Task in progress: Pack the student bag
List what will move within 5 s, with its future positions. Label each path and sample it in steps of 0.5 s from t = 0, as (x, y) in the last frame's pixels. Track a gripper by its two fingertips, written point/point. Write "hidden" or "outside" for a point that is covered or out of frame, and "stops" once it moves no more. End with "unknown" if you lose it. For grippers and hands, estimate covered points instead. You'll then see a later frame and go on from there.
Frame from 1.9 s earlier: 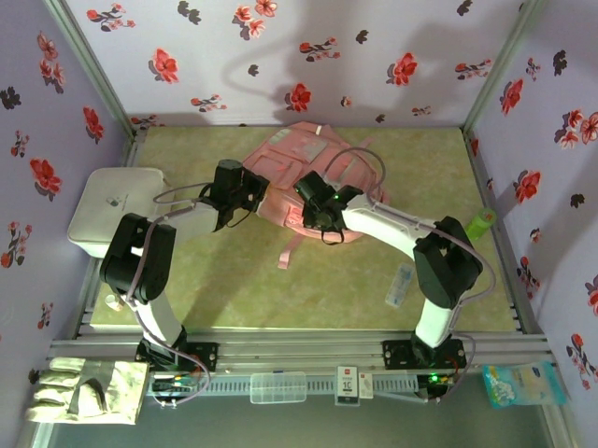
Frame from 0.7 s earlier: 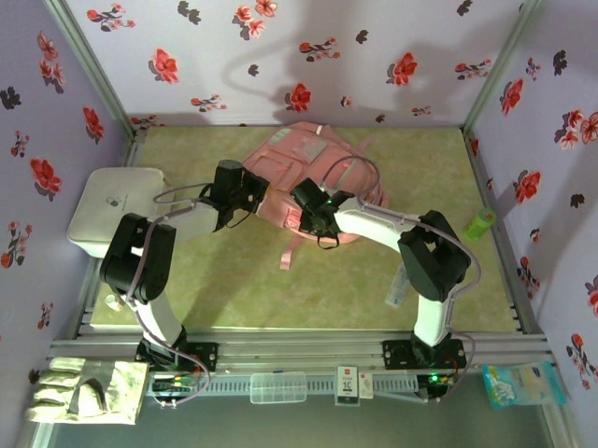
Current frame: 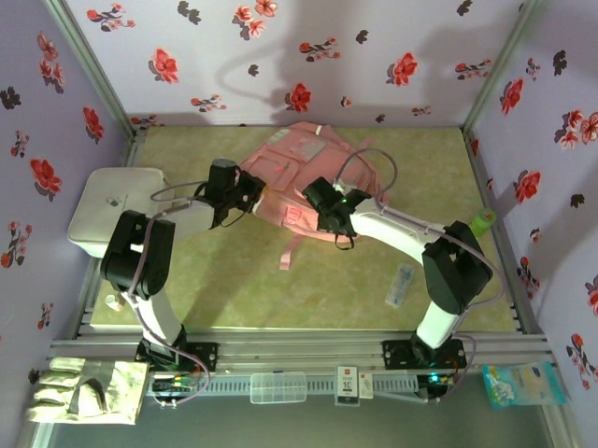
pink backpack: (310, 181) (301, 178) (293, 175) (286, 174) (281, 174) (278, 176) (274, 178) (273, 179) (274, 179) (274, 183) (272, 188)
robot's left gripper: (264, 185)/(264, 185) (257, 179)/(260, 174) (235, 188)/(244, 176) (251, 193)/(254, 186) (254, 191)/(254, 191) (239, 195)/(245, 188) (218, 206)/(226, 193) (230, 206)/(236, 193) (236, 198)/(236, 198) (235, 203)/(235, 202) (235, 212)/(236, 212)
robot's right gripper: (339, 222)/(340, 222) (339, 217)/(339, 217) (280, 207)/(280, 207) (270, 207)/(270, 207) (294, 209)/(294, 209) (311, 202)/(311, 202) (257, 209)/(257, 209) (253, 209)/(254, 209) (261, 214)/(262, 214) (302, 213)/(303, 213) (321, 197)/(322, 197)

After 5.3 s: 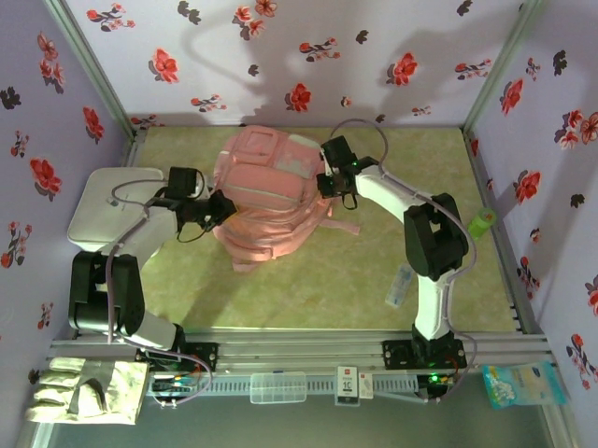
pink backpack: (271, 190) (273, 189) (275, 188) (276, 187) (277, 187) (278, 187) (280, 186) (284, 185) stops
robot's left gripper: (234, 212)/(235, 211) (234, 205)/(235, 205) (235, 205)/(235, 205) (234, 206)/(235, 205) (235, 205)/(235, 204) (235, 205)/(235, 204) (235, 205)/(235, 204) (242, 204)/(243, 203) (231, 213)/(242, 203) (270, 211)/(281, 210) (279, 222)/(288, 223)
robot's right gripper: (327, 188)/(332, 187) (311, 185)/(332, 183) (284, 198)/(305, 193) (282, 211)/(301, 205) (292, 220)/(303, 215) (291, 221)/(301, 214) (294, 218)/(295, 217) (276, 225)/(278, 224) (286, 213)/(302, 212) (305, 195)/(318, 203) (305, 192)/(316, 201)

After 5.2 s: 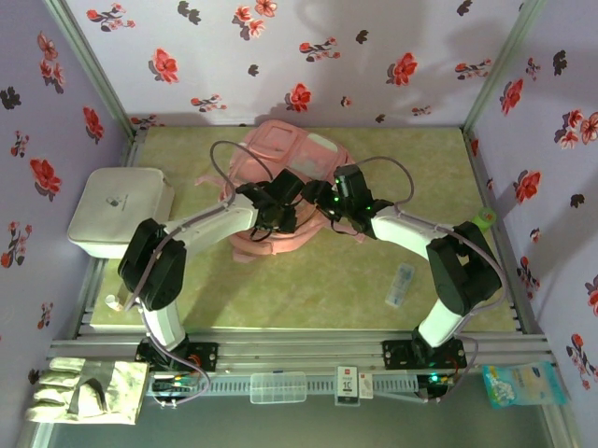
pink backpack: (287, 186) (287, 186) (289, 186) (293, 187) (301, 188) (306, 188) stops
robot's left gripper: (280, 223)/(286, 224) (280, 222)/(281, 222) (276, 218)/(277, 218) (259, 209)/(259, 209) (304, 214)/(304, 214) (310, 218)/(310, 218) (287, 216)/(287, 216) (267, 197)/(268, 197) (221, 183)/(254, 184) (221, 179)/(253, 180) (227, 180)/(258, 181)
robot's right gripper: (305, 192)/(316, 201) (303, 194)/(311, 203) (304, 198)/(306, 199) (322, 189)/(324, 190) (350, 186)/(361, 198) (340, 192)/(346, 202) (346, 193)/(347, 194) (339, 185)/(352, 195) (392, 245)/(417, 259) (394, 274)/(414, 287) (390, 278)/(406, 289)

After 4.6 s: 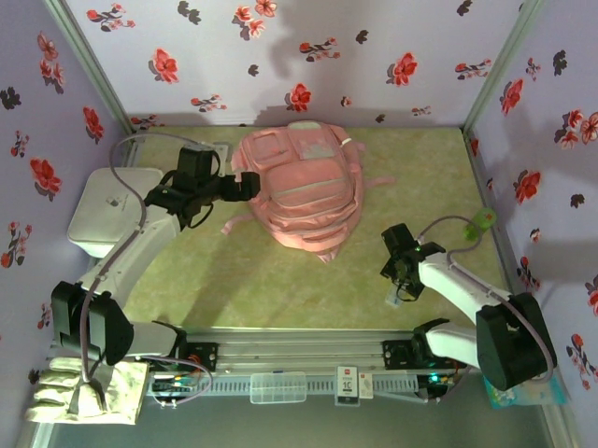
clear plastic pencil case: (400, 285) (399, 285) (394, 275) (388, 262) (385, 253) (382, 245) (375, 232) (349, 193) hidden hidden hidden
robot's left gripper: (222, 179)/(254, 179) (229, 180)/(259, 181) (274, 184)/(298, 195) (297, 189)/(308, 210) (297, 178)/(306, 194) (297, 182)/(303, 193) (301, 185)/(301, 186) (307, 166)/(308, 167) (308, 162)/(309, 163) (306, 164)/(308, 165) (272, 174)/(297, 182)
robot's right gripper: (393, 273)/(411, 285) (392, 279)/(406, 289) (390, 268)/(400, 276) (382, 255)/(392, 263) (380, 250)/(390, 259) (376, 240)/(385, 248) (367, 225)/(376, 233) (342, 178)/(347, 187) (320, 162)/(327, 177) (330, 167)/(337, 180) (358, 191)/(370, 204)

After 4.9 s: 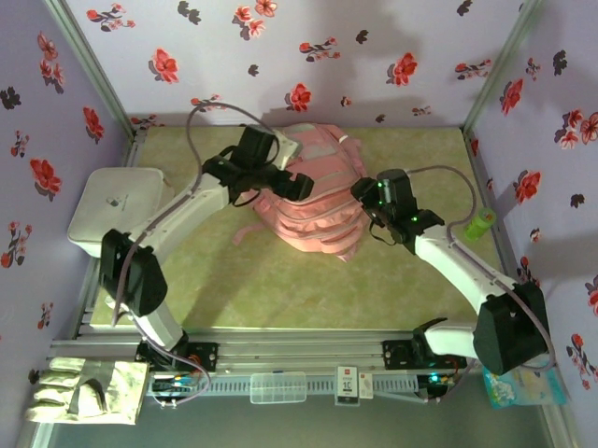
pink backpack: (311, 186) (310, 185) (309, 185) (309, 185) (314, 183) (318, 182) (322, 183) (326, 185) (326, 185) (327, 185) (321, 184)
robot's left gripper: (284, 173)/(309, 184) (230, 193)/(253, 185) (207, 195)/(231, 184) (209, 195)/(232, 184) (213, 195)/(236, 184) (220, 195)/(242, 185) (268, 195)/(282, 186) (303, 192)/(311, 186) (308, 192)/(313, 189) (309, 194)/(309, 194) (304, 193)/(304, 193)
robot's right gripper: (358, 188)/(369, 201) (301, 194)/(319, 200) (263, 209)/(279, 212) (279, 200)/(291, 204) (297, 197)/(306, 201) (313, 203)/(315, 204) (329, 214)/(331, 215) (327, 215)/(329, 216) (329, 216)/(330, 217) (350, 217)/(350, 217) (347, 218)/(348, 219)

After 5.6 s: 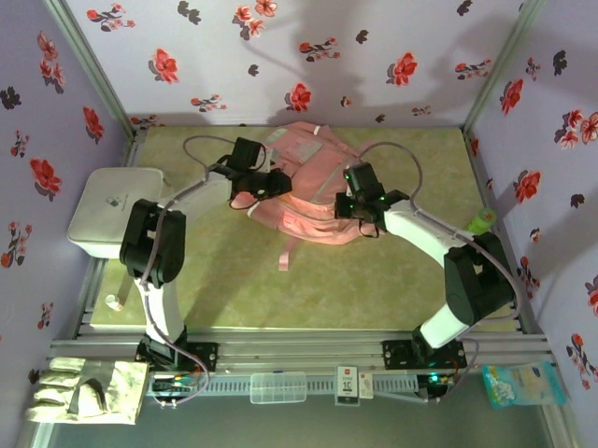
pink backpack: (314, 184) (301, 186) (288, 188) (284, 187) (285, 186) (286, 184) (285, 184) (285, 184) (286, 184) (293, 183) (308, 184)
robot's left gripper: (287, 189)/(291, 187) (234, 189)/(248, 180) (242, 197)/(250, 189) (247, 196)/(249, 194) (247, 197)/(249, 195) (241, 186)/(244, 184) (228, 191)/(241, 183) (240, 191)/(242, 190) (240, 190)/(240, 190) (255, 191)/(255, 191) (269, 194)/(285, 190)
robot's right gripper: (342, 204)/(343, 204) (283, 210)/(283, 210) (269, 210)/(269, 210) (270, 209)/(270, 209) (318, 205)/(319, 205) (295, 219)/(295, 219) (275, 216)/(275, 216) (278, 216)/(278, 216) (302, 211)/(303, 211) (321, 203)/(322, 203) (355, 194)/(378, 197)

